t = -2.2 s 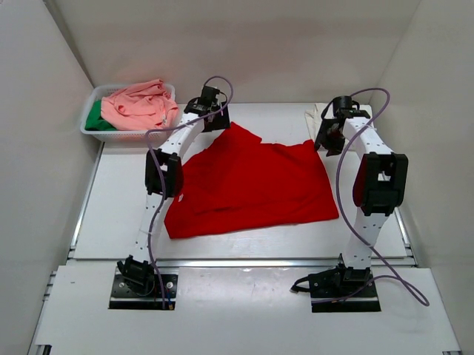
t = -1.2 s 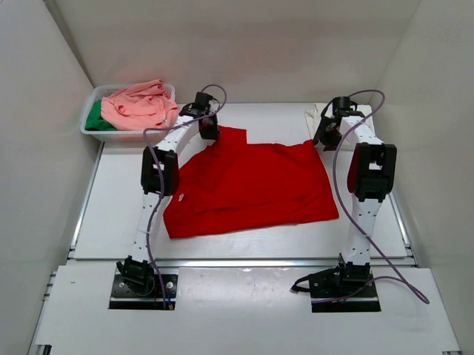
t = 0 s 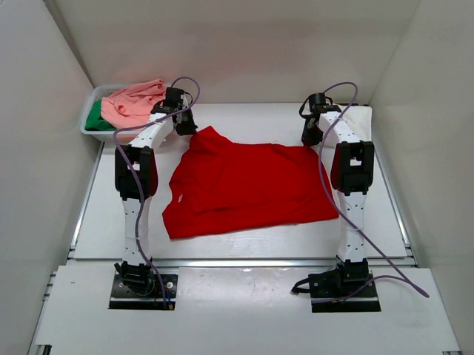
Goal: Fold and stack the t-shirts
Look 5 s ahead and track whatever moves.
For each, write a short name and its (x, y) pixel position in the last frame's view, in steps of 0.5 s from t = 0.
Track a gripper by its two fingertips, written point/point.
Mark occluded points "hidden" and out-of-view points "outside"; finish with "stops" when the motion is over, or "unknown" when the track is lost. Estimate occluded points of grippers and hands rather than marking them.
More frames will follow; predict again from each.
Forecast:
red t-shirt: (247, 184) (247, 184) (247, 184) (248, 195) (248, 200) (248, 202) (248, 203) (252, 196) (249, 184) (233, 182) (233, 182)
robot's left gripper: (195, 133)/(195, 133) (195, 128)/(195, 128) (192, 132)/(192, 132) (185, 166)/(185, 166) (185, 183)/(185, 183) (186, 201)/(186, 201) (183, 188)/(191, 187) (205, 202)/(208, 202) (229, 149)/(231, 148) (216, 130)/(218, 129) (219, 125)/(222, 123)
robot's right gripper: (305, 145)/(309, 146) (305, 148)/(307, 149) (316, 140)/(318, 141) (324, 157)/(326, 158) (331, 175)/(333, 176) (332, 185)/(334, 186) (321, 175)/(336, 178) (303, 196)/(313, 197) (251, 230)/(264, 231) (246, 223)/(258, 223) (254, 234)/(258, 234)

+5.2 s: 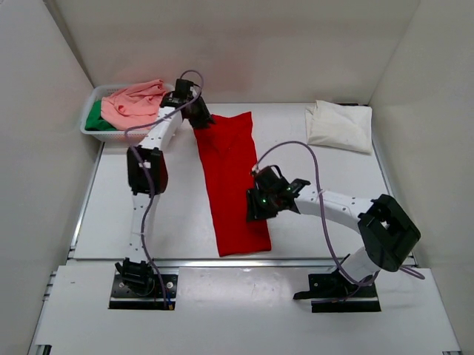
red t-shirt: (233, 182) (233, 182) (233, 182) (231, 183) (231, 183) (230, 185) (229, 187) (228, 185) (226, 174) (225, 163) (225, 158)
robot's left gripper: (211, 127)/(216, 124) (212, 231)/(223, 230) (221, 248)/(225, 247) (218, 248)/(218, 248) (217, 249)/(217, 249) (215, 250)/(215, 250) (207, 252)/(207, 252) (208, 253)/(208, 253) (200, 220)/(200, 220) (196, 174)/(196, 174) (192, 155)/(203, 147)
robot's right gripper: (247, 220)/(256, 219) (262, 225)/(279, 225) (269, 243)/(273, 244) (270, 238)/(273, 238) (259, 237)/(267, 237) (255, 243)/(257, 243) (261, 246)/(265, 245) (262, 253)/(264, 253) (259, 225)/(260, 225) (255, 173)/(256, 173) (262, 145)/(271, 144)

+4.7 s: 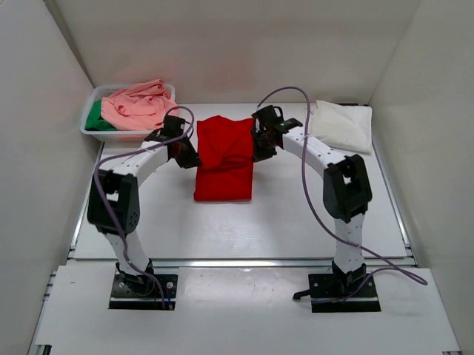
red t-shirt: (225, 158) (225, 158) (225, 158) (225, 163) (225, 194) (224, 177) (224, 172) (224, 172) (226, 169) (236, 161) (302, 121)
robot's left gripper: (198, 164)/(200, 163) (189, 174)/(201, 166) (185, 204)/(196, 197) (203, 194)/(203, 194) (201, 239)/(201, 239) (195, 172)/(195, 172) (184, 150)/(192, 141) (191, 171)/(202, 163) (194, 175)/(204, 169) (194, 177)/(205, 171) (191, 183)/(202, 177)
robot's right gripper: (254, 160)/(256, 160) (265, 170)/(276, 170) (247, 197)/(261, 199) (246, 198)/(248, 199) (255, 239)/(257, 239) (252, 166)/(254, 167) (246, 144)/(263, 147) (246, 175)/(268, 180) (231, 164)/(247, 176) (249, 153)/(251, 154) (314, 118)/(317, 118)

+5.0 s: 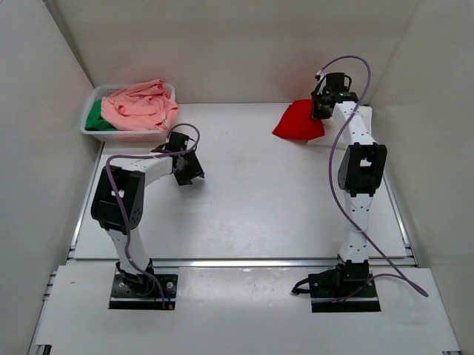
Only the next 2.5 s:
red t-shirt: (301, 121) (326, 124) (337, 116) (348, 114) (352, 121) (352, 121)
folded white t-shirt: (339, 126) (339, 126) (344, 128) (348, 130) stops
robot's left gripper: (191, 182)/(202, 177) (190, 187)/(201, 182) (191, 188)/(203, 183) (191, 189)/(203, 184) (186, 198)/(200, 194) (177, 191)/(193, 187)
robot's right gripper: (312, 118)/(315, 118) (344, 126)/(346, 125) (352, 107)/(355, 106) (364, 113)/(367, 113) (362, 116)/(387, 112) (308, 121)/(338, 115)

